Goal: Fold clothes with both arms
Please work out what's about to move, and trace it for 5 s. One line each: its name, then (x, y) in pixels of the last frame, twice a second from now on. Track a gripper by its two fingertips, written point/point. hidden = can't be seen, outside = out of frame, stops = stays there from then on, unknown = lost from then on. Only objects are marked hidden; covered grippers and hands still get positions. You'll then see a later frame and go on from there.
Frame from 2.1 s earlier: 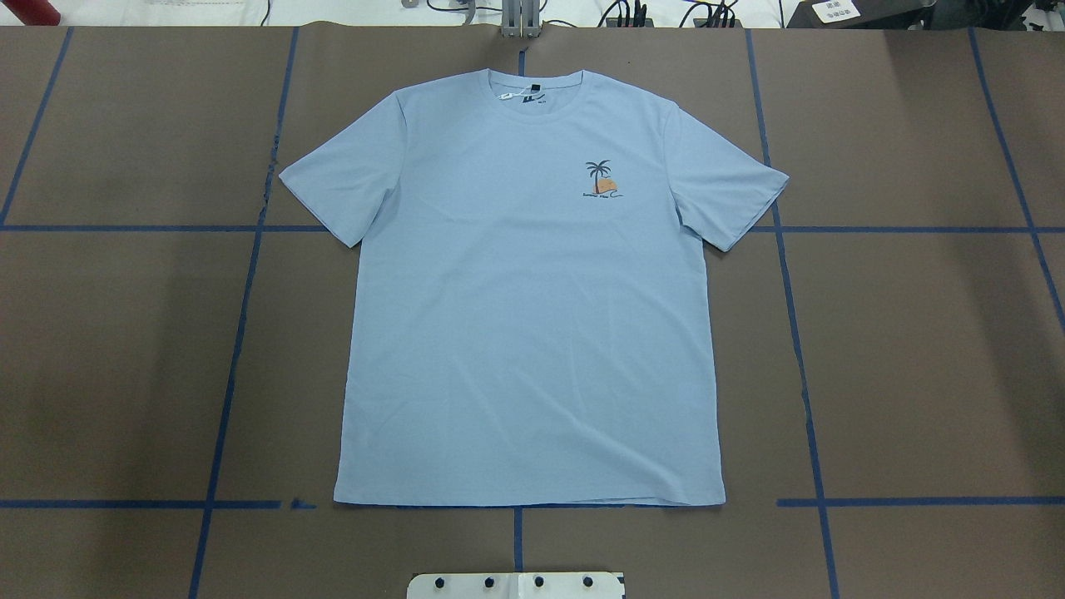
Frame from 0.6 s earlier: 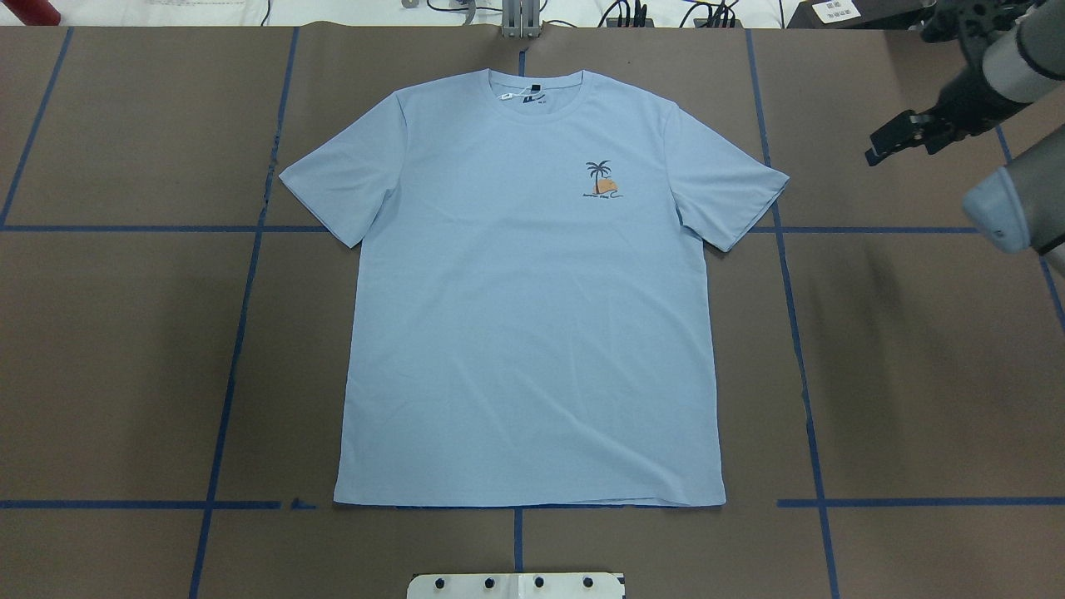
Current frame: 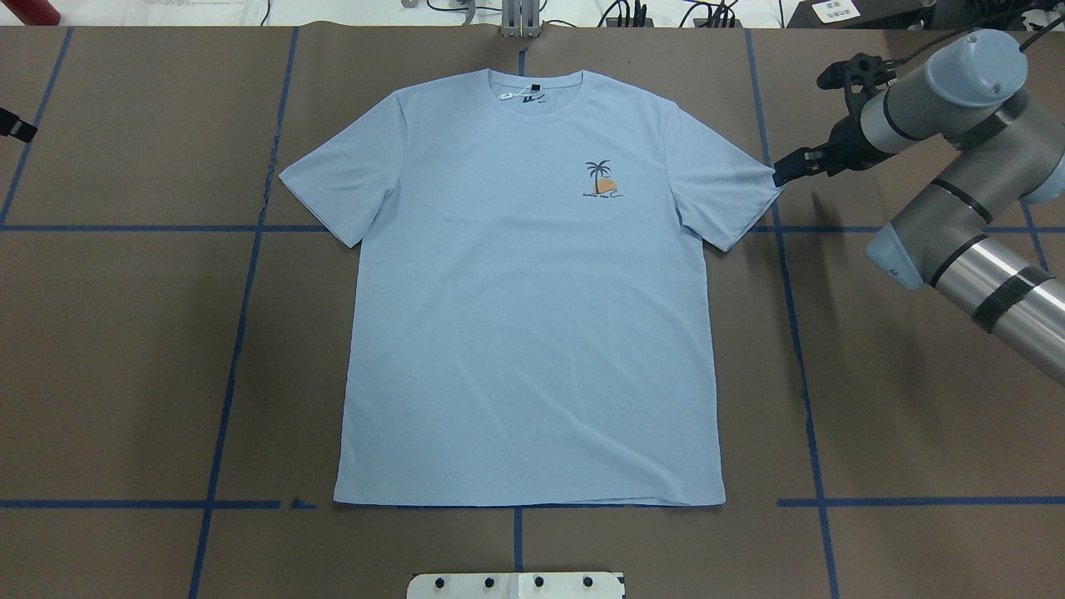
robot's left gripper: outside/(28, 135) outside/(30, 132) outside/(31, 130) outside/(31, 129) outside/(29, 128) outside/(25, 122) outside/(32, 116) (30, 91)/(88, 108) (188, 173)/(247, 170) (259, 194)/(314, 187) (271, 188)/(323, 181)
robot's right gripper: (777, 182)/(826, 172) (760, 177)/(807, 168) (763, 180)/(791, 174) (766, 173)/(766, 173) (691, 165)/(692, 165) (593, 160)/(594, 160) (579, 141)/(601, 140) (566, 124)/(621, 123) (640, 118)/(703, 121) (724, 137)/(794, 133) (742, 143)/(812, 138)

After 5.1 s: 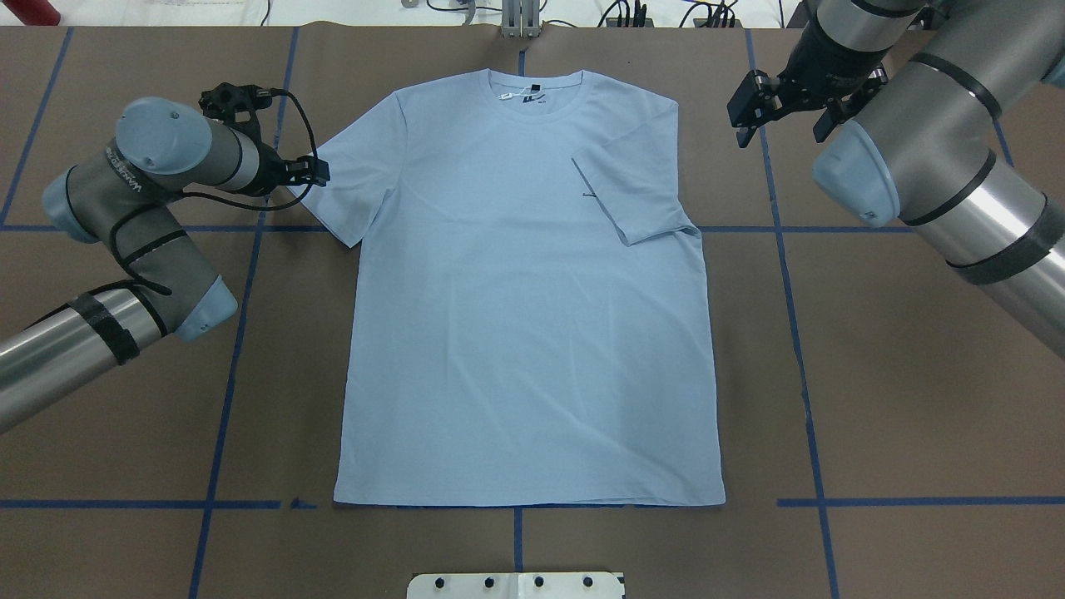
robot's left gripper: (270, 187)/(322, 181) (271, 184)/(317, 179) (278, 181)/(310, 177) (306, 170)/(307, 170) (356, 142)/(357, 142) (452, 131)/(453, 131) (451, 134)/(464, 130) (430, 154)/(484, 137) (370, 217)/(429, 207) (311, 254)/(377, 249) (316, 257)/(383, 252)
robot's right gripper: (742, 143)/(812, 138) (741, 144)/(811, 139) (741, 144)/(811, 139) (742, 145)/(813, 141) (744, 151)/(814, 146) (745, 154)/(814, 149) (743, 161)/(812, 156) (740, 203)/(804, 202) (692, 323)/(758, 328) (654, 437)/(719, 446) (670, 467)/(735, 476)

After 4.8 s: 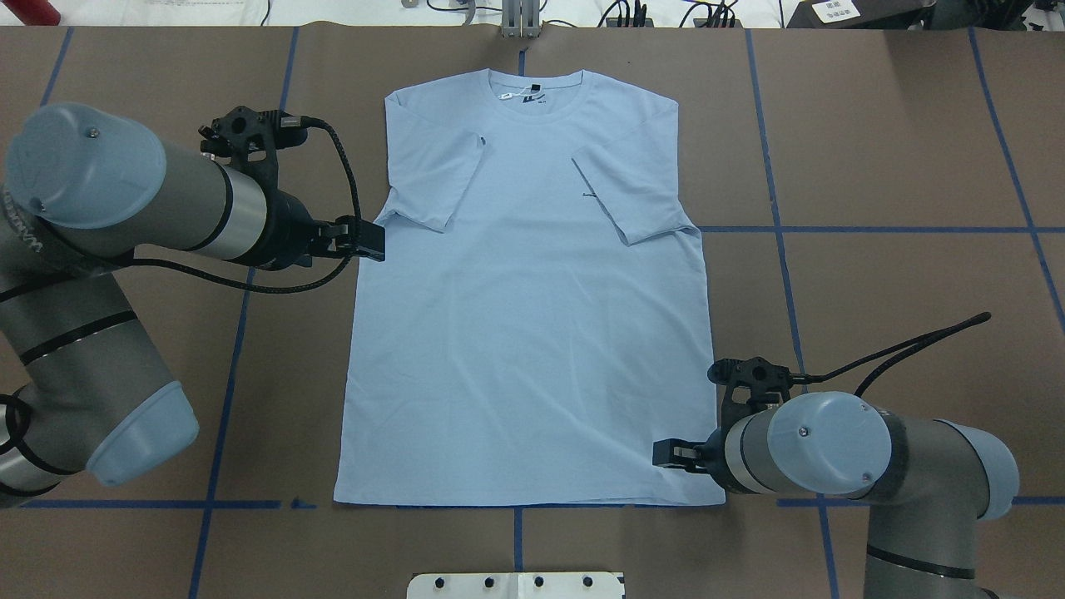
robot's left gripper: (314, 257)/(381, 252) (321, 254)/(388, 250) (323, 252)/(390, 248) (323, 252)/(390, 248) (328, 319)/(394, 312) (338, 461)/(404, 443) (318, 500)/(383, 480) (311, 499)/(375, 480) (314, 498)/(373, 481) (329, 494)/(363, 484) (351, 489)/(354, 488)
robot's right gripper: (668, 461)/(733, 470) (678, 477)/(740, 486) (692, 487)/(733, 493) (709, 488)/(710, 489) (697, 479)/(698, 479) (694, 460)/(696, 461) (693, 456)/(695, 457) (693, 452)/(695, 453) (695, 450)/(696, 451) stops

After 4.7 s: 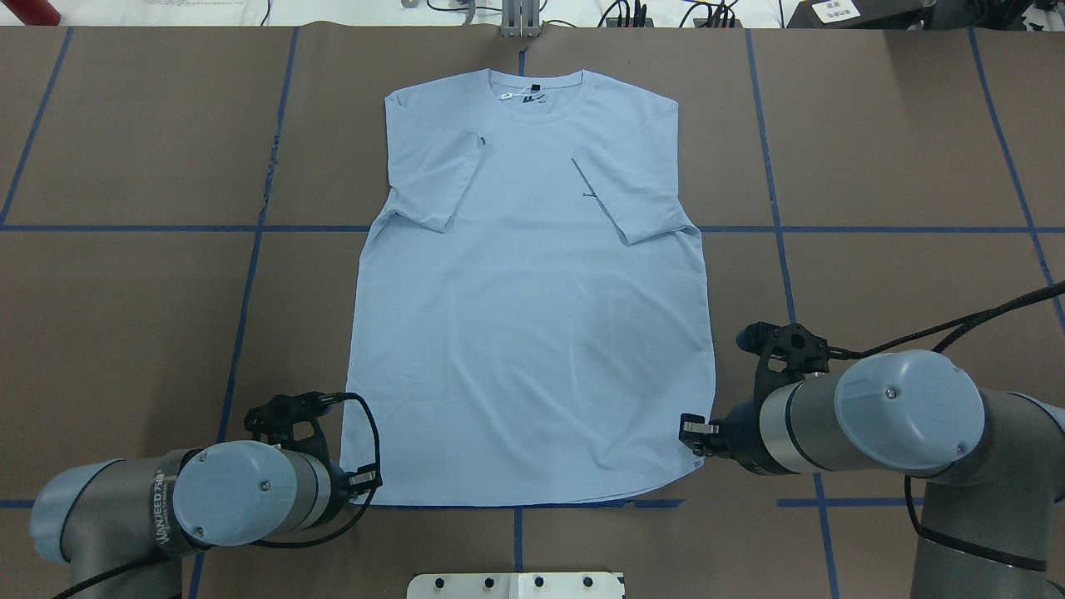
light blue T-shirt: (531, 293) (532, 323) (533, 354) (534, 381) (532, 391) (532, 366) (530, 326) (527, 310) (525, 303) stops
robot's left gripper: (337, 492)/(358, 486) (354, 487)/(355, 486) (346, 509)/(347, 508) outside outside (325, 521)/(326, 521) (327, 412)/(328, 412) (331, 288)/(333, 287) (329, 237)/(330, 237) (324, 234)/(326, 234) (345, 226)/(346, 226)
robot's right gripper: (697, 447)/(699, 447) (704, 443)/(706, 443) (722, 468)/(724, 468) (757, 577)/(759, 577) (770, 567)/(772, 568) (736, 423)/(737, 423) (712, 290)/(714, 291) (702, 223)/(703, 224) (689, 188)/(691, 189) (694, 178)/(695, 179) (681, 171)/(682, 171)

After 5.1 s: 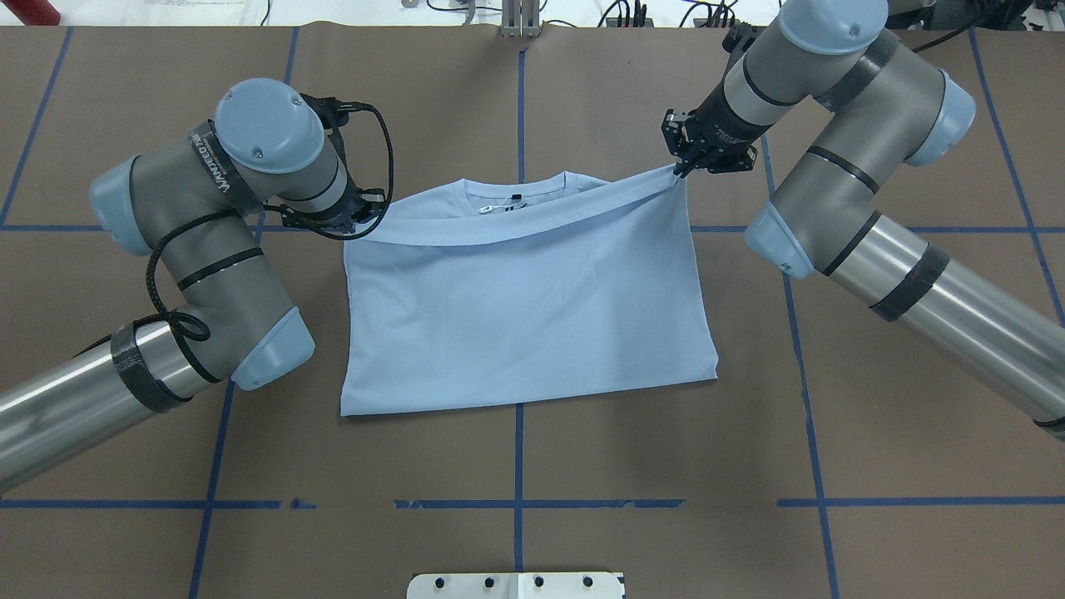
light blue T-shirt: (526, 295) (526, 296) (526, 296) (526, 296) (526, 296) (527, 297) (533, 301) (569, 354) (604, 406) (612, 419) (612, 419)
robot's left gripper: (348, 226)/(349, 226) (343, 227)/(358, 225) (325, 218)/(383, 210) (325, 220)/(391, 209) (325, 220)/(390, 209) (325, 220)/(390, 209) (326, 220)/(391, 209) (323, 222)/(388, 212) (321, 229)/(387, 218) (348, 298)/(414, 279) (391, 427)/(447, 390)
robot's right gripper: (679, 172)/(680, 172) (670, 175)/(684, 181) (672, 194)/(725, 216) (701, 313)/(759, 328) (680, 341)/(736, 352) (687, 356)/(709, 360) (712, 380)/(713, 380) (747, 520)/(748, 520) (741, 587)/(758, 587) (698, 464)/(762, 476) (692, 370)/(755, 389)

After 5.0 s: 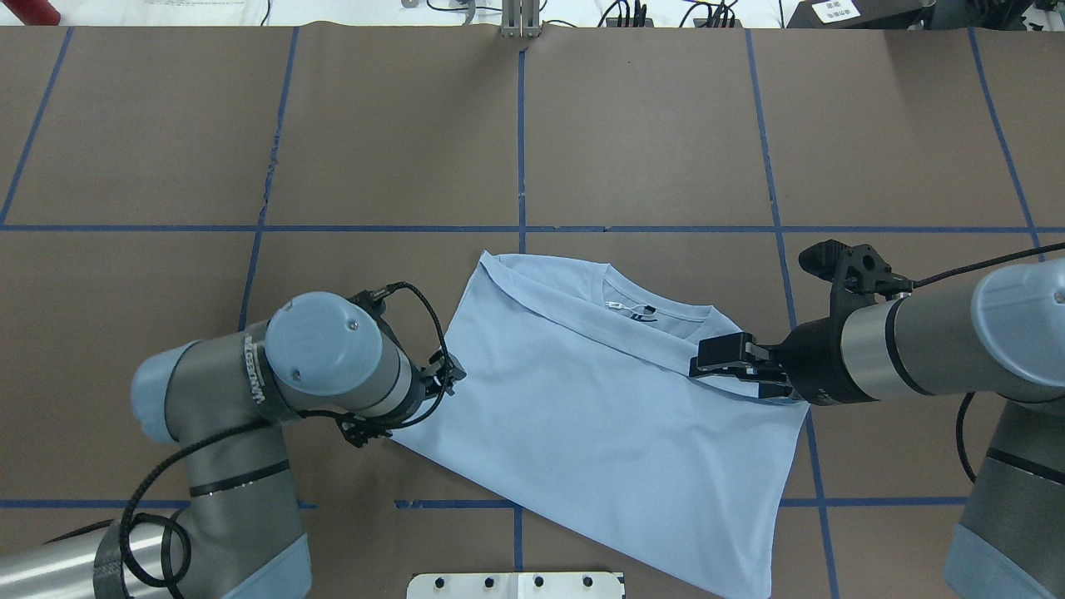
light blue T-shirt: (612, 419) (612, 419) (612, 419) (612, 419) (607, 415) (588, 403) (567, 365) (542, 330) (529, 301) (521, 286) (521, 288)
robot's left gripper: (390, 423)/(447, 386) (395, 466)/(446, 426) (388, 453)/(433, 417) (397, 444)/(418, 426) (407, 424)/(407, 424) (385, 350)/(385, 350) (390, 255)/(390, 255) (403, 184)/(404, 183) (429, 138)/(430, 138) (420, 125)/(430, 121) (389, 129)/(437, 113)
robot's right gripper: (693, 371)/(756, 390) (670, 358)/(732, 378) (664, 357)/(727, 377) (665, 356)/(728, 376) (666, 356)/(729, 375) (667, 354)/(730, 374) (670, 354)/(732, 374) (671, 354)/(734, 374) (671, 351)/(732, 371) (666, 346)/(728, 365) (668, 337)/(730, 348)

